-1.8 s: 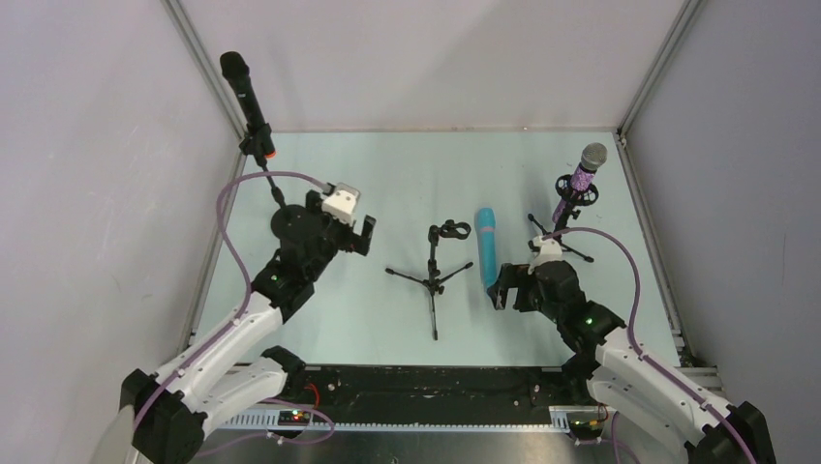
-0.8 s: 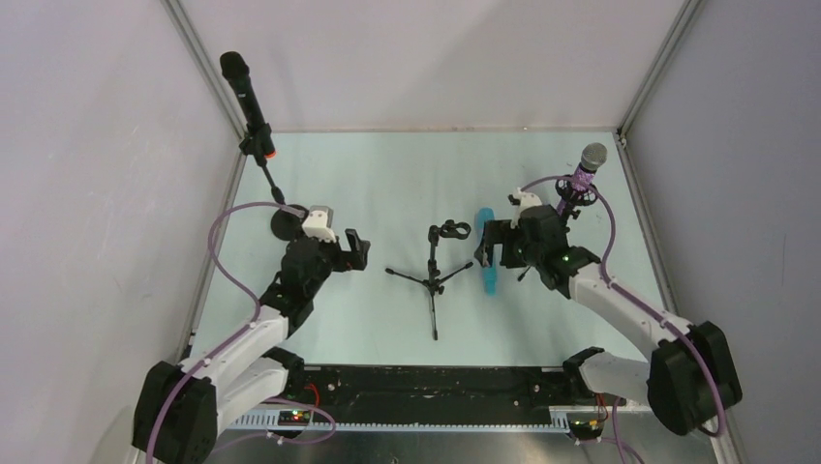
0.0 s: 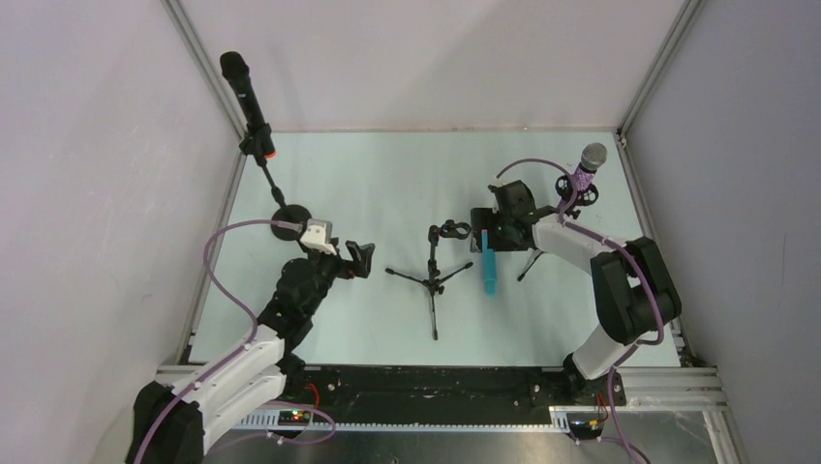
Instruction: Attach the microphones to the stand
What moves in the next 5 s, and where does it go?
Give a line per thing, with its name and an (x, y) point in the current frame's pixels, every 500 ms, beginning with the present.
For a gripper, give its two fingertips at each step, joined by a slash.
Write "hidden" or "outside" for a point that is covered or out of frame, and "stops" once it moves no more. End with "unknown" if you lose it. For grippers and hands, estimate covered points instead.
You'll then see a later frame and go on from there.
blue microphone: (486, 249) (486, 249) (487, 249) (489, 245) (490, 225) (502, 204) (514, 206) (518, 205) (509, 198) (501, 190) (496, 185)
robot's left gripper: (339, 238)/(372, 244) (343, 239)/(377, 246) (345, 238)/(380, 246) (345, 238)/(380, 246) (345, 238)/(380, 246) (345, 238)/(380, 246) (343, 238)/(378, 245) (341, 214)/(377, 220) (344, 206)/(379, 216) (382, 202)/(407, 237) (417, 205)/(428, 249)
robot's right gripper: (473, 248)/(503, 247) (476, 247)/(505, 245) (484, 246)/(494, 245) (484, 246)/(495, 244) (482, 218)/(494, 217) (497, 198)/(510, 196) (512, 205)/(524, 201) (504, 206)/(515, 198) (503, 199)/(513, 190) (483, 193)/(492, 182) (485, 186)/(493, 174)

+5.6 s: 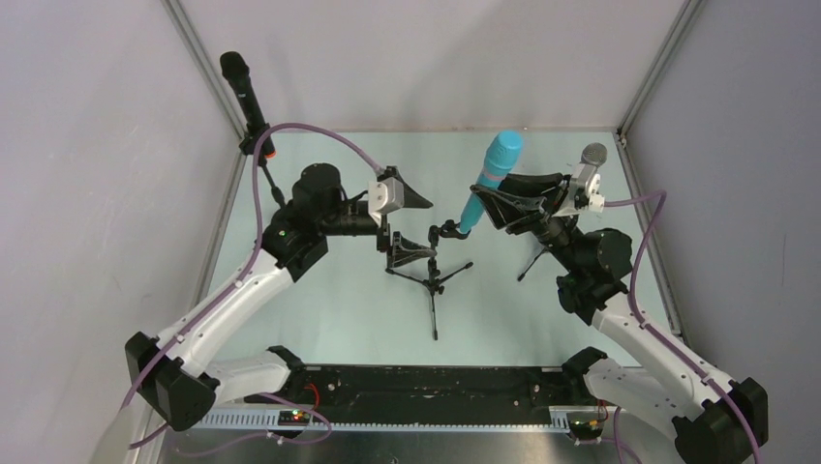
robot's left gripper: (434, 208)/(438, 252) (437, 212)/(439, 255) (438, 214)/(441, 253) (442, 223)/(446, 246) stops
robot's right gripper: (475, 181)/(484, 169) (467, 184)/(476, 173) (463, 187)/(472, 176) (462, 185)/(470, 174) (462, 185)/(471, 174) (465, 190)/(475, 178) (467, 193)/(476, 182) (468, 196)/(478, 185) (468, 194)/(478, 184) (456, 221)/(482, 192) (462, 232)/(487, 202)

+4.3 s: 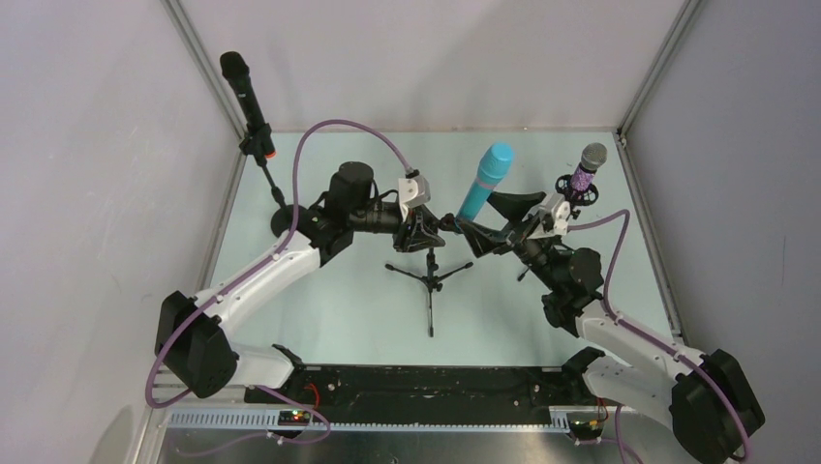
robot's left gripper: (444, 229)/(446, 243) (444, 229)/(446, 243) (442, 220)/(447, 249) (440, 213)/(445, 252) (439, 213)/(442, 246) (444, 227)/(444, 228) (444, 222)/(444, 222) (445, 222)/(445, 222) (452, 220)/(452, 220) (441, 224)/(441, 224) (421, 228)/(421, 228)
robot's right gripper: (457, 215)/(480, 189) (461, 227)/(487, 196) (462, 236)/(487, 206) (462, 238)/(487, 208) (463, 243)/(488, 214) (465, 248)/(489, 219) (465, 250)/(489, 221) stops

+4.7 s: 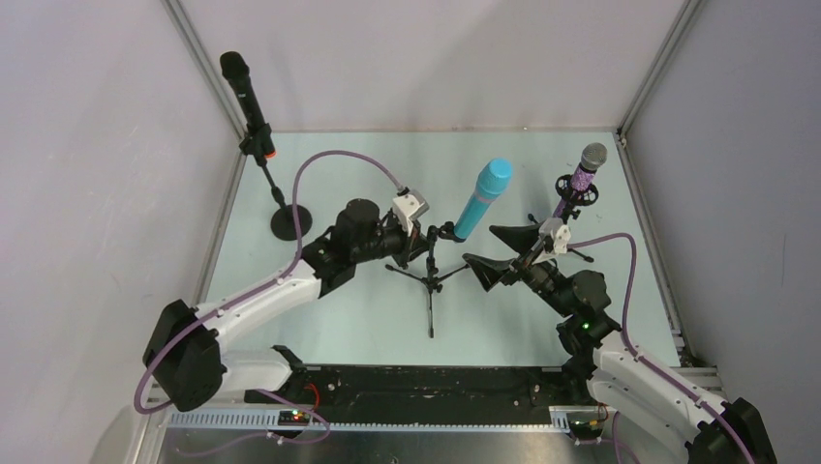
blue microphone: (484, 197) (484, 197) (484, 197) (480, 211) (476, 226) (476, 229) (476, 227) (470, 227) stops
robot's left gripper: (434, 244)/(434, 244) (410, 197)/(410, 197) (433, 209)/(433, 209) (444, 231)/(444, 231) (439, 247)/(439, 247) (442, 245)/(442, 245) (443, 243)/(443, 243) (427, 236)/(440, 244) (385, 205)/(415, 214) (326, 226)/(353, 219) (278, 239)/(304, 224)
robot's right gripper: (465, 252)/(489, 227) (464, 254)/(489, 229) (464, 255)/(489, 232) (464, 258)/(489, 236) (465, 260)/(489, 238) (467, 262)/(492, 239) (471, 267)/(495, 246) (471, 268)/(496, 248) (471, 269)/(496, 249) (477, 269)/(504, 255) (508, 258)/(541, 257)

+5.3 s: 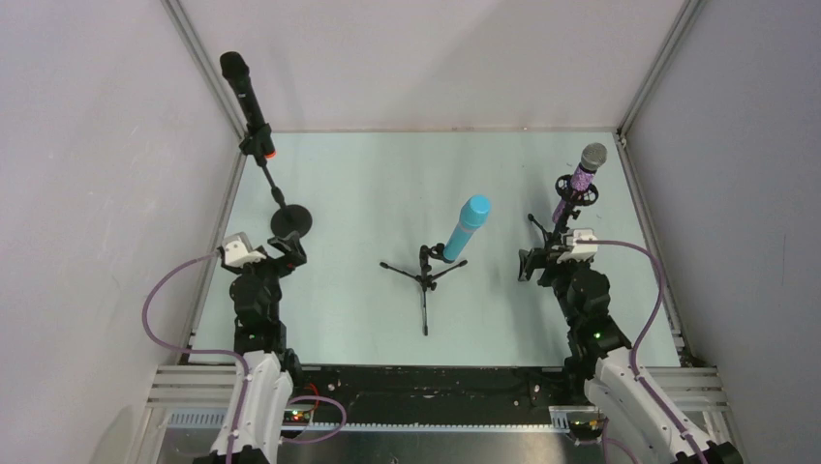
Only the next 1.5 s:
robot's left gripper: (262, 246)/(293, 233) (265, 238)/(298, 229) (263, 236)/(297, 226) (268, 227)/(304, 222)
robot's right gripper: (522, 250)/(558, 248) (524, 251)/(560, 245) (534, 241)/(569, 239) (538, 228)/(574, 229)

